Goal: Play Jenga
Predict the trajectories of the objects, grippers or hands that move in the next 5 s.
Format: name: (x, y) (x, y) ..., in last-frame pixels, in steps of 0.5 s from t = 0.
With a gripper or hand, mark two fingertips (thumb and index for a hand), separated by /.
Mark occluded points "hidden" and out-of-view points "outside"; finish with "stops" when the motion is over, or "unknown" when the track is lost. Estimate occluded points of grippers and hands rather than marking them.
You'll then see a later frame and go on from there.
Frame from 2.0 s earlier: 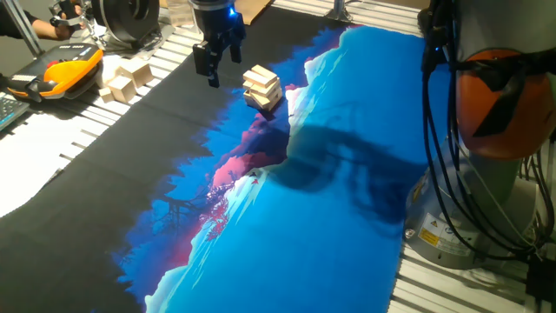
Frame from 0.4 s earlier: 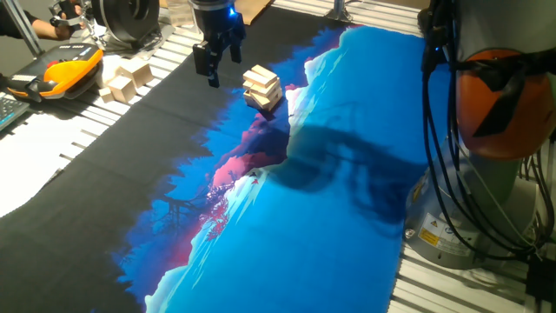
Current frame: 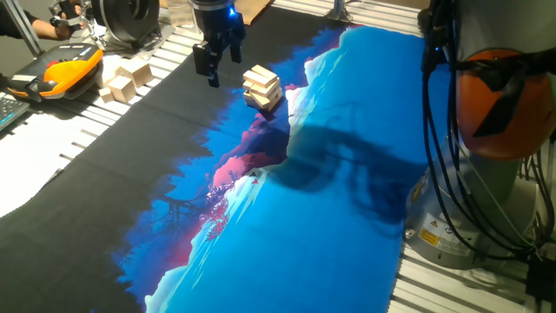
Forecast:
operator's hand: (69, 22)/(80, 10) (69, 22)/(80, 10) (69, 22)/(80, 10) (69, 22)/(80, 10) (69, 22)/(80, 10) (67, 19)/(78, 8) (47, 11)/(57, 8) outside outside outside outside
gripper: (216, 84)/(237, 62) (216, 84)/(237, 64) (222, 82)/(233, 73) (228, 79)/(229, 77) (228, 78)/(228, 78) (228, 78)/(228, 78) (228, 78)/(228, 78) (229, 77)/(229, 77) (228, 78)/(228, 78) (231, 78)/(234, 75) (241, 88)/(249, 81)

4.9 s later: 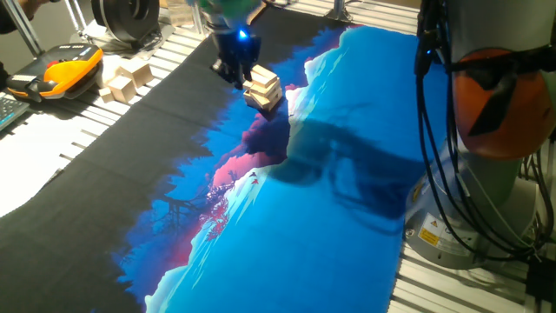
gripper: (240, 87)/(249, 80) (247, 96)/(255, 90) (251, 103)/(265, 93) (252, 103)/(262, 95) (257, 100)/(258, 99) (257, 100)/(259, 98) (259, 101)/(267, 95) (263, 105)/(271, 99) stops

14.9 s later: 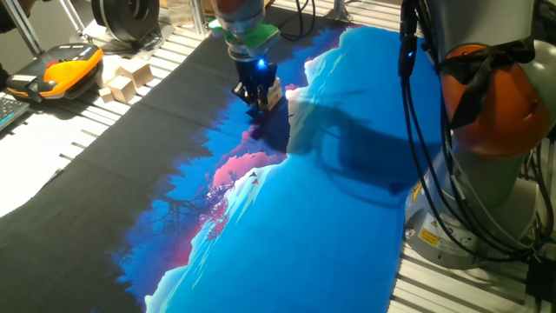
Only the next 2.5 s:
wooden Jenga block: (257, 101) (254, 104) (251, 109) (255, 120) stops
gripper: (257, 108)/(263, 103) (253, 113)/(259, 108) (250, 114)/(258, 109) (250, 109)/(258, 103) (256, 97)/(257, 97) (265, 85)/(265, 85)

